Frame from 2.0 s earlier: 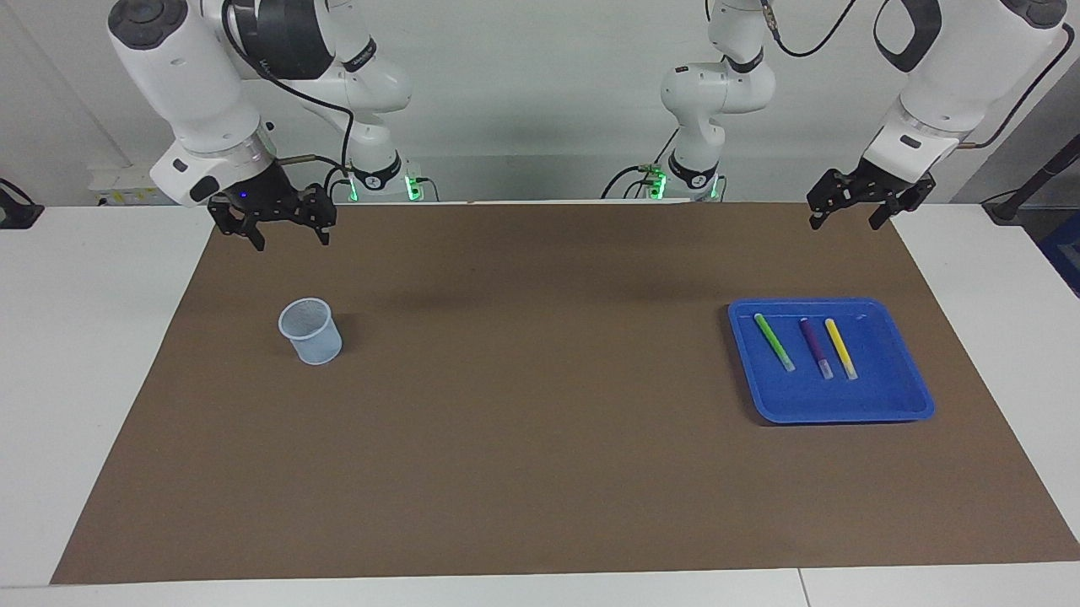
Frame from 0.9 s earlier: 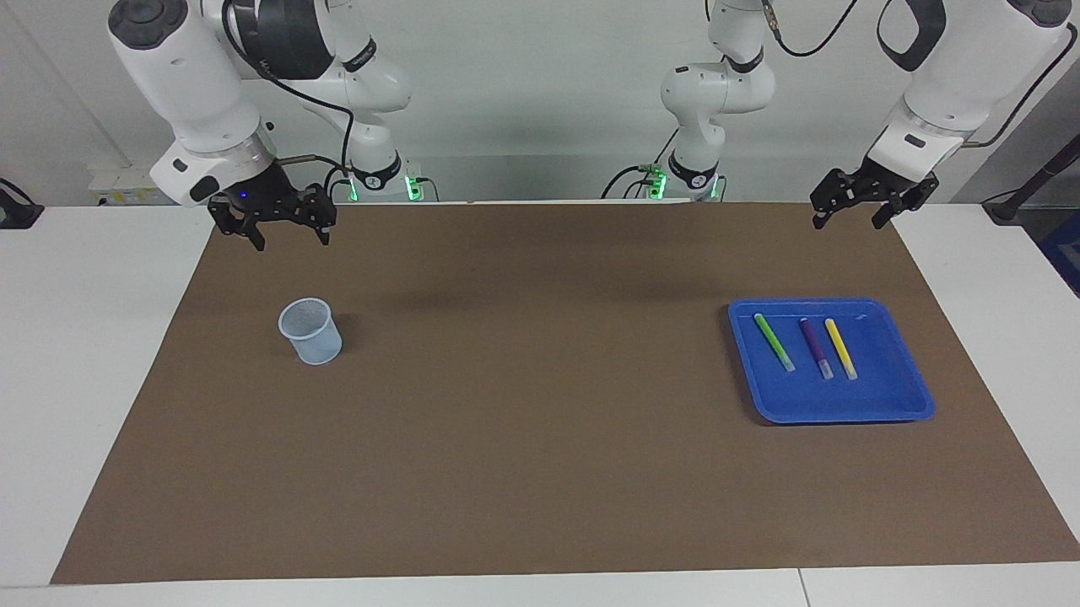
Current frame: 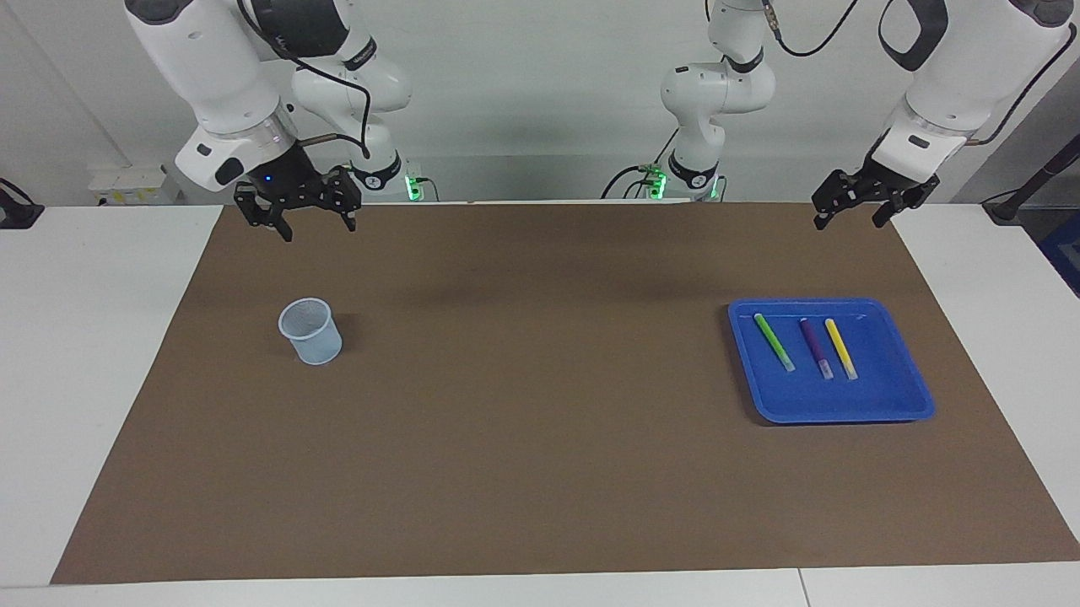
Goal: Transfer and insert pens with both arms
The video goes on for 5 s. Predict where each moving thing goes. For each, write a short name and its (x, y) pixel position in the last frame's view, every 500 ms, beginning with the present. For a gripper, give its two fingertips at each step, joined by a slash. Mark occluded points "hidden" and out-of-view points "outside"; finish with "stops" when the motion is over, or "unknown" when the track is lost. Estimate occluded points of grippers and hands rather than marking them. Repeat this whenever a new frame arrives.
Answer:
robot's left gripper: (822, 225)/(876, 222) (828, 224)/(881, 219) (808, 244)/(858, 239) (792, 259)/(839, 255) (783, 285)/(828, 280) (777, 309)/(820, 304) (771, 330)/(813, 325) (765, 343)/(806, 338) (762, 353)/(799, 348) (776, 355)/(783, 354) (776, 354)/(783, 353)
robot's right gripper: (293, 237)/(352, 228) (291, 237)/(349, 228) (291, 237)/(349, 228) (280, 233)/(338, 225) (297, 229)/(354, 220) (309, 223)/(365, 214) (334, 221)/(386, 209) (340, 219)/(392, 208) (350, 220)/(401, 208) (380, 223)/(429, 213) (405, 219)/(453, 207)

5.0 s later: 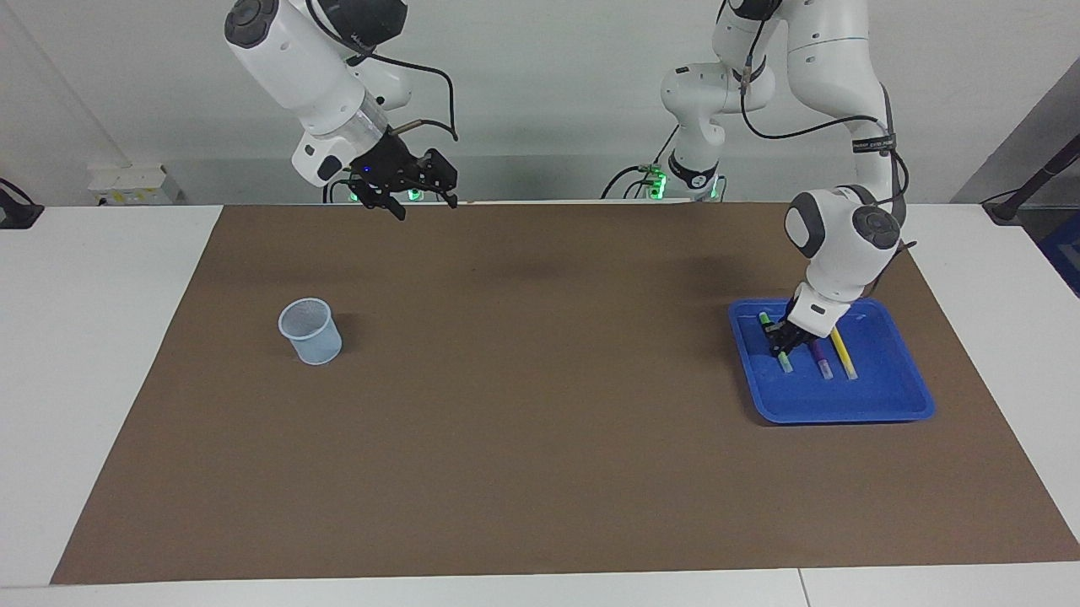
green pen: (776, 342) (778, 332) (755, 304) (726, 279) (698, 263) (665, 245) (649, 244) stops
robot's left gripper: (776, 354)/(783, 353) (780, 341)/(787, 338) (762, 318)/(767, 313) (736, 291)/(737, 285) (687, 266)/(686, 260) (668, 254)/(666, 247) (660, 257)/(657, 250) stops
robot's right gripper: (405, 218)/(453, 207) (426, 217)/(473, 206) (464, 218)/(507, 210) (505, 225)/(545, 221) (558, 231)/(594, 228) (593, 231)/(630, 227) (616, 221)/(646, 218) (623, 238)/(646, 236) (625, 239)/(644, 237) stops

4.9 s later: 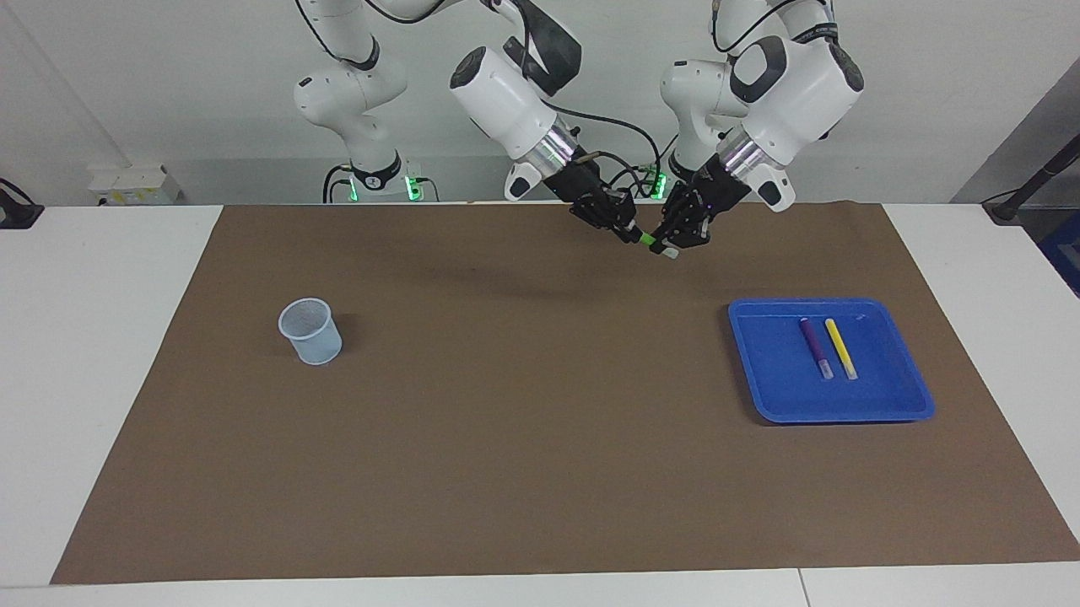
green pen: (646, 239) (622, 247) (568, 254) (476, 244) (333, 263) (307, 300) (311, 317) (316, 320) (314, 320) (304, 327) (304, 327)
robot's left gripper: (655, 251)/(653, 245) (648, 255)/(644, 231) (646, 252)/(646, 231) (684, 243)/(697, 232) (742, 244)/(764, 241) (793, 249)/(821, 248) (802, 286)/(829, 285) (808, 315)/(835, 314) (807, 338)/(833, 336) (808, 352)/(833, 350) (811, 360)/(831, 359)
robot's right gripper: (632, 240)/(638, 239) (626, 243)/(633, 242) (564, 259)/(573, 257) (451, 251)/(460, 248) (334, 274)/(341, 267) (313, 308)/(320, 301) (314, 319)/(320, 312) (304, 324)/(326, 301) (317, 285)/(359, 251) (378, 256)/(427, 235) (423, 248)/(469, 239)

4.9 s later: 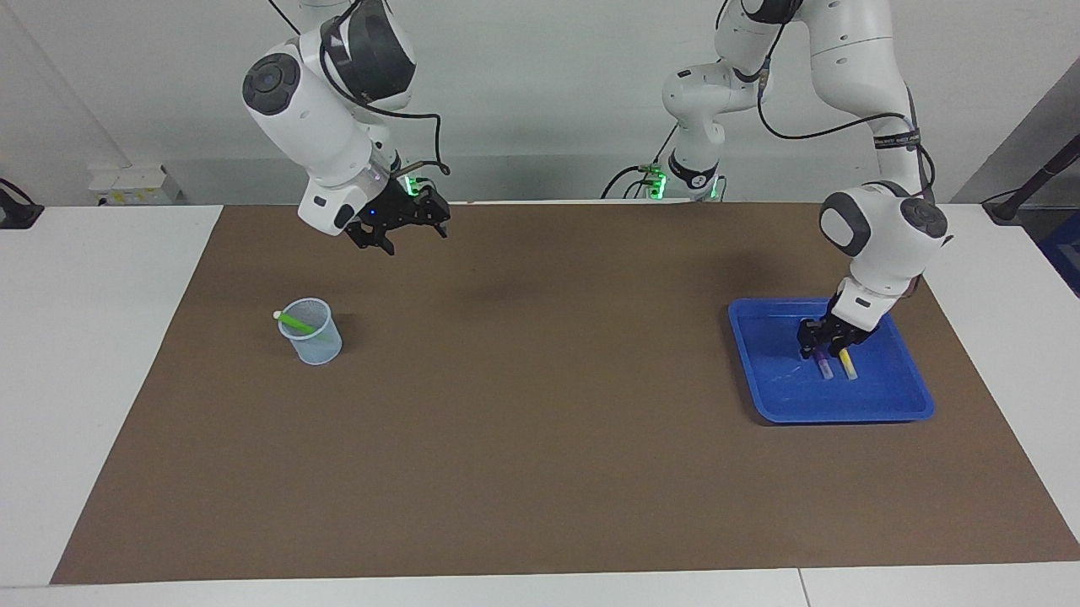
purple pen: (815, 349) (816, 348) (816, 344) (808, 321) (774, 289) (727, 263) (688, 242) (657, 226) (641, 220) stops
robot's left gripper: (809, 360)/(831, 358) (819, 361)/(827, 360) (819, 353)/(826, 353) (811, 336)/(818, 334) (781, 304)/(785, 300) (735, 281)/(736, 275) (690, 249)/(689, 242) (657, 237)/(655, 231) (651, 231)/(648, 225) stops
robot's right gripper: (407, 248)/(454, 236) (466, 240)/(509, 239) (475, 235)/(514, 241) (479, 231)/(517, 240) (481, 231)/(518, 240) (481, 231)/(518, 240) (481, 231)/(518, 239) (531, 220)/(566, 225) (592, 202)/(627, 202) (609, 209)/(641, 210) (616, 209)/(642, 210)

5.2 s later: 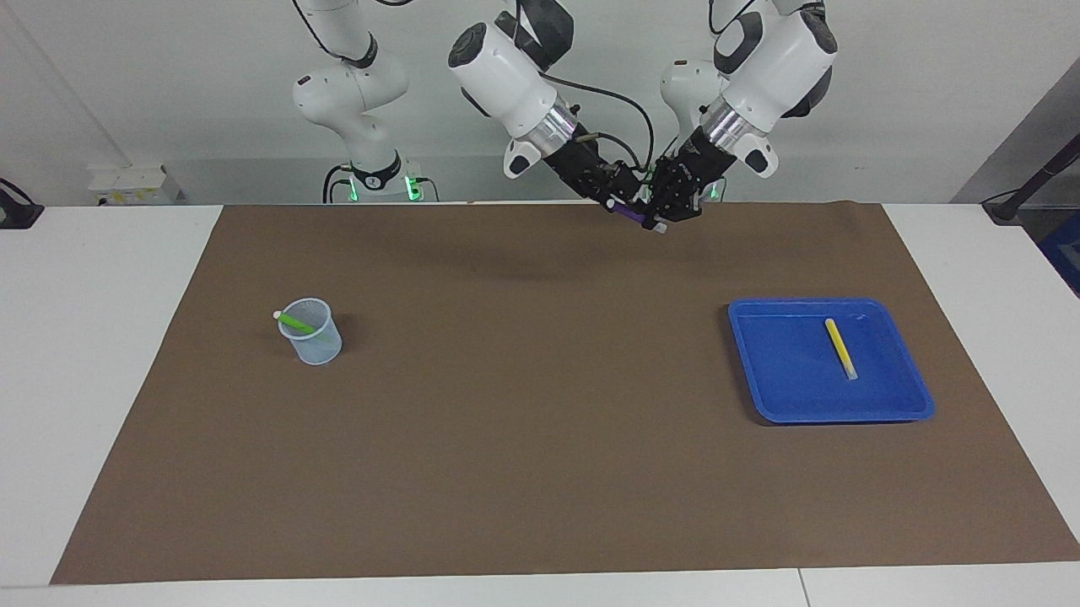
purple pen: (636, 217) (636, 216) (636, 216) (626, 220) (509, 228) (420, 230) (328, 260) (312, 301) (316, 327) (316, 335) (316, 337)
robot's left gripper: (646, 227)/(643, 221) (645, 227)/(642, 221) (645, 228)/(642, 221) (646, 228)/(642, 217) (668, 220)/(668, 210) (722, 207)/(729, 201) (785, 199)/(798, 197) (824, 213)/(840, 211) (838, 251)/(857, 250) (849, 292)/(872, 290) (844, 323)/(867, 322)
robot's right gripper: (619, 210)/(640, 211) (627, 212)/(633, 212) (627, 212)/(633, 213) (602, 223)/(609, 223) (504, 232)/(513, 229) (372, 243)/(381, 238) (293, 284)/(300, 277) (306, 300)/(314, 294) (298, 305)/(320, 287) (306, 281)/(345, 247) (343, 263)/(385, 233)

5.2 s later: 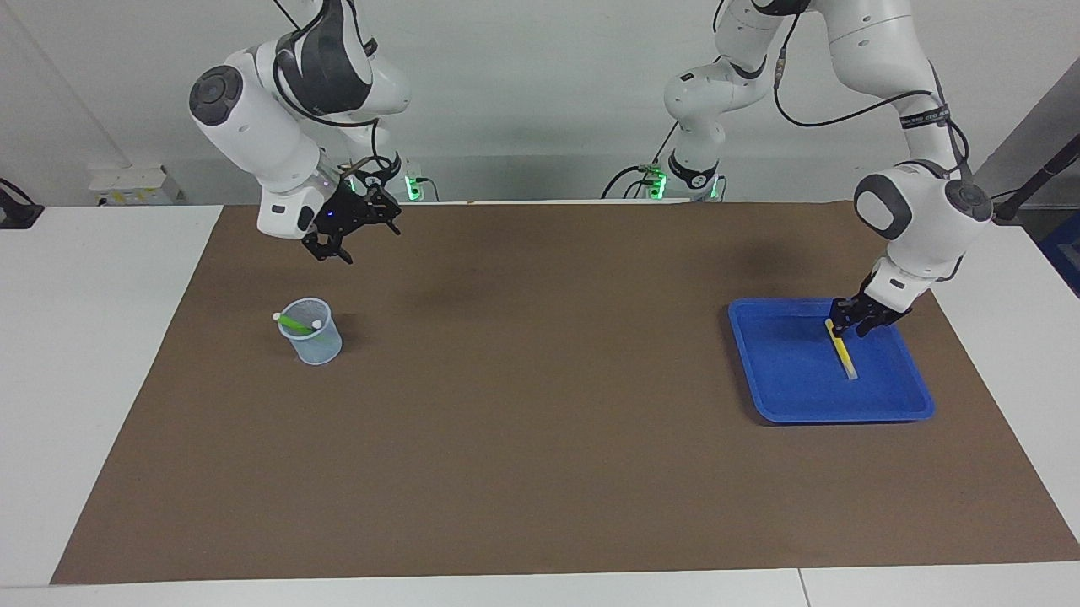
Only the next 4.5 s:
yellow pen: (840, 349) (840, 349) (844, 349) (844, 349) (844, 338) (829, 316) (784, 286) (742, 250) (697, 219) (667, 205)
robot's left gripper: (838, 334)/(861, 334) (839, 348)/(862, 347) (841, 355)/(853, 355) (841, 356)/(849, 356) (844, 345)/(852, 345) (828, 322)/(835, 320) (787, 298)/(791, 294) (744, 259)/(746, 254) (701, 229)/(701, 223) (662, 213)/(661, 207)
robot's right gripper: (352, 260)/(396, 233) (405, 238)/(449, 224) (456, 218)/(498, 217) (488, 218)/(528, 222) (512, 214)/(549, 221) (514, 213)/(552, 220) (514, 213)/(552, 220) (514, 213)/(552, 220) (514, 213)/(552, 220) (546, 199)/(584, 199)

